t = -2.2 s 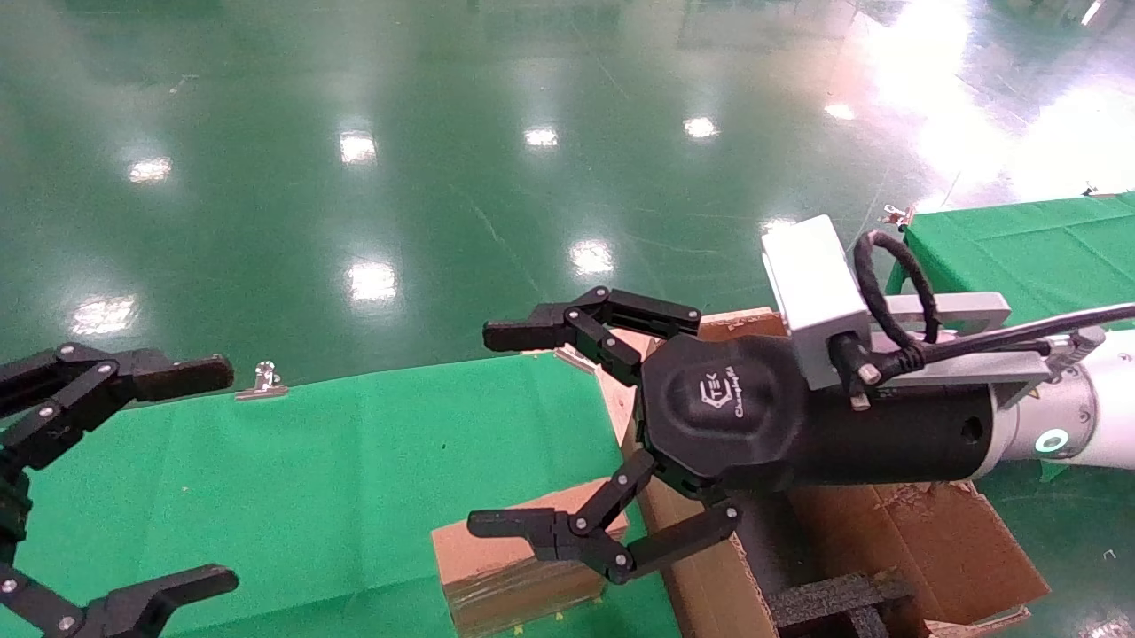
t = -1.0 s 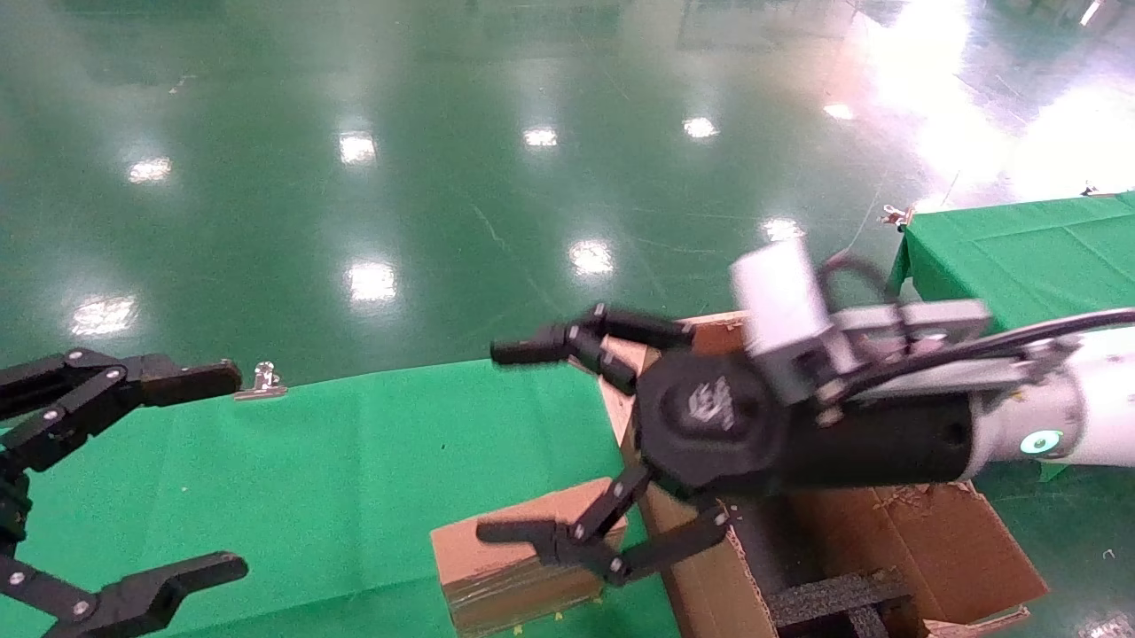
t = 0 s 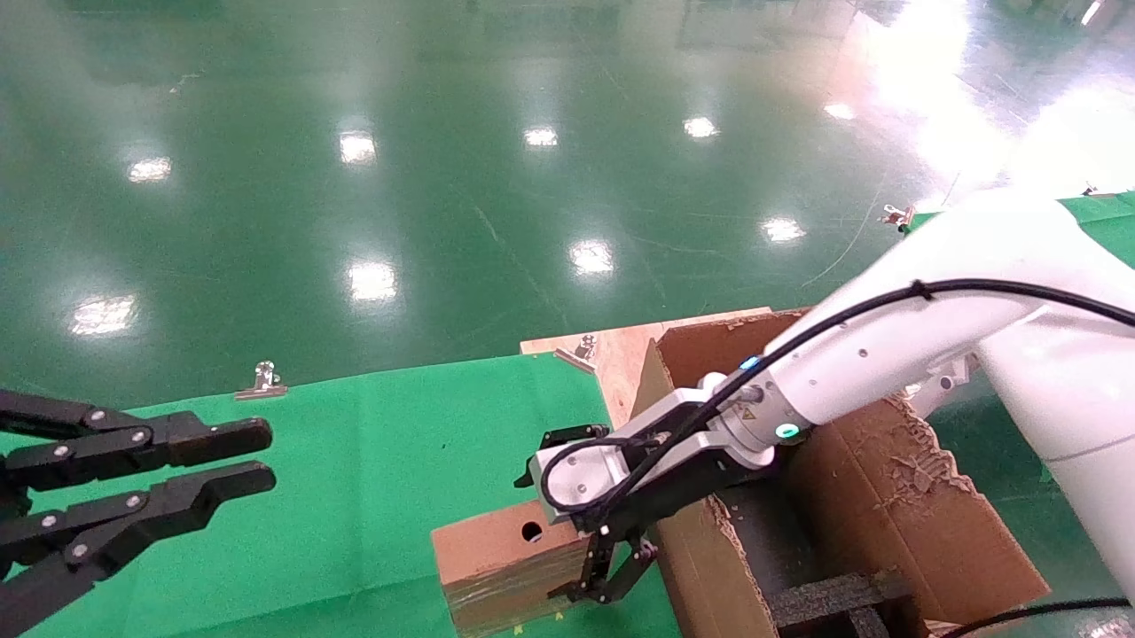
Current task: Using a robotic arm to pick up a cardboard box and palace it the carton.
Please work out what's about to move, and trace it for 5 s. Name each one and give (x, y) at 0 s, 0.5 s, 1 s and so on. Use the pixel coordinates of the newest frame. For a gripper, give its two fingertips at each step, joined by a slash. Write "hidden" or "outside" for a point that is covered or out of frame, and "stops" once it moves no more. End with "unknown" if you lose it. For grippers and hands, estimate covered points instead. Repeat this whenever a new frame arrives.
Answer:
small cardboard box with hole: (527, 562) (527, 562) (527, 562) (527, 554) (527, 546) (526, 427) (553, 318) (692, 301) (845, 335) (897, 401) (898, 410)
robot's left gripper: (104, 565)/(102, 514) (106, 544)/(106, 532) (106, 549)/(105, 527) (99, 582)/(97, 500) (72, 636)/(71, 470) outside/(53, 458) stops
robot's right gripper: (535, 592)/(506, 506) (555, 580)/(517, 503) (554, 579)/(518, 506) (543, 570)/(518, 519) (532, 548)/(520, 525) (538, 434)/(529, 416) (584, 319)/(576, 301) (705, 299)/(699, 282) (850, 346)/(846, 330) (890, 398)/(886, 383) (885, 410)/(887, 397)

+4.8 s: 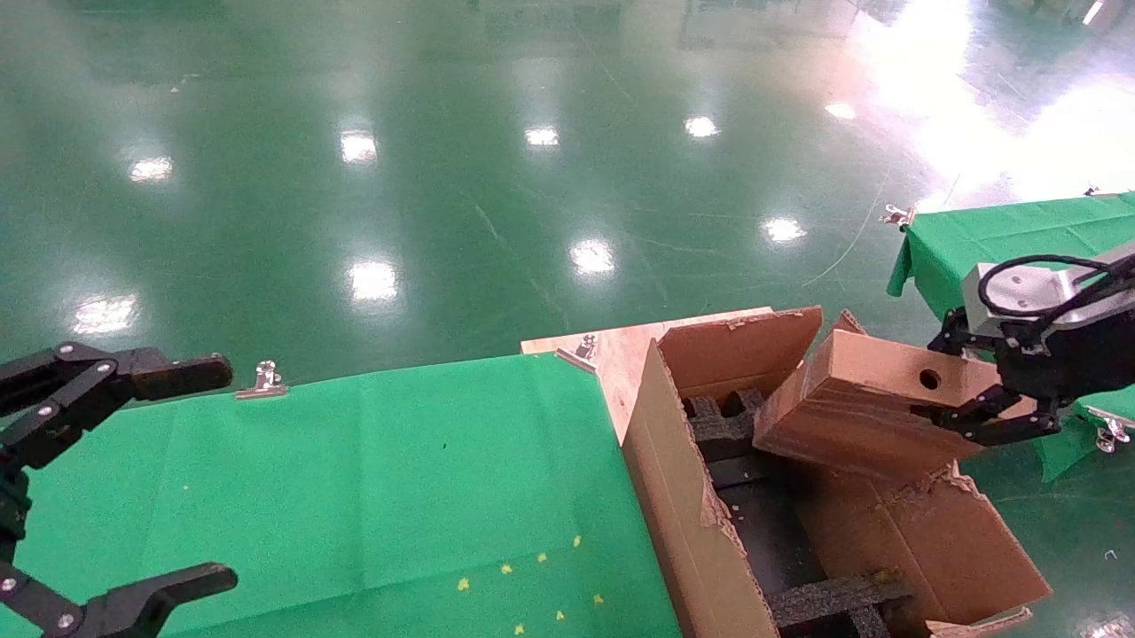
small cardboard box with hole: (888, 406) (913, 416) (914, 433) (910, 445) (913, 452) (892, 463) (872, 471) (861, 485) (858, 496) (857, 505) (853, 507)
robot's right gripper: (885, 406)/(884, 391) (891, 408)/(897, 399) (895, 417)/(904, 413) (898, 424)/(908, 420) (898, 435)/(908, 432) (874, 444)/(884, 441) (852, 455)/(862, 452) (840, 476)/(849, 472) (833, 498)/(841, 495) (832, 511)/(840, 507) (830, 511)/(842, 505)

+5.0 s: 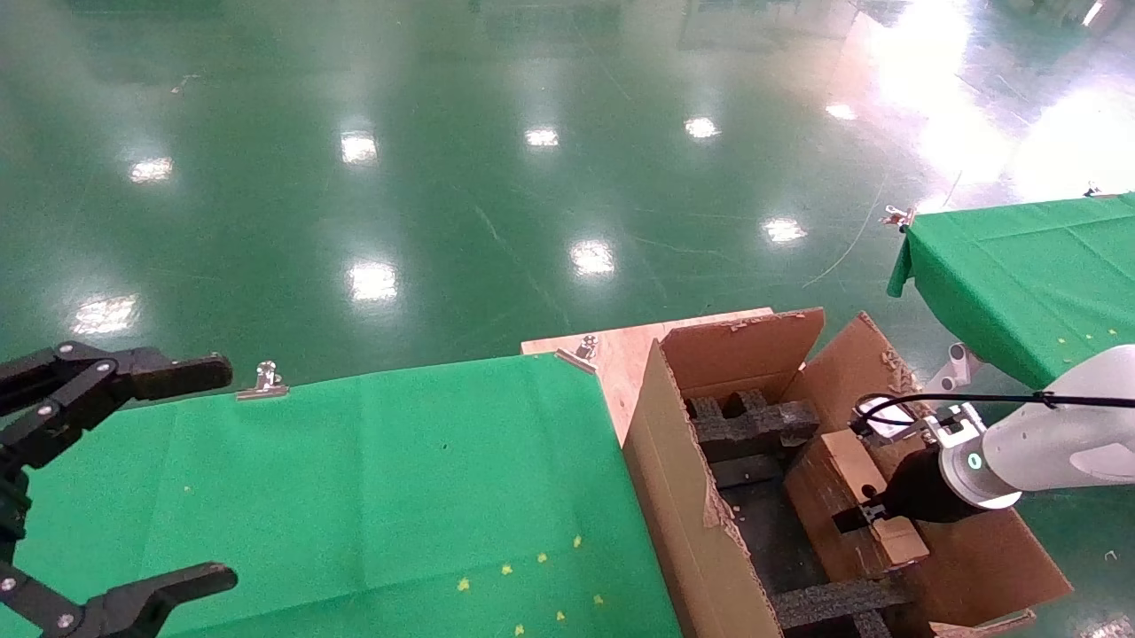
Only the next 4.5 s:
small cardboard box with hole: (853, 507) (839, 500) (823, 514) stops
robot's right gripper: (830, 511)/(842, 505) (823, 500)/(853, 486) (793, 424)/(837, 404) (697, 343)/(738, 312) (639, 348)/(673, 312) (589, 370)/(620, 326) (517, 411)/(541, 346) (471, 453)/(488, 360) (463, 498)/(471, 369) unknown

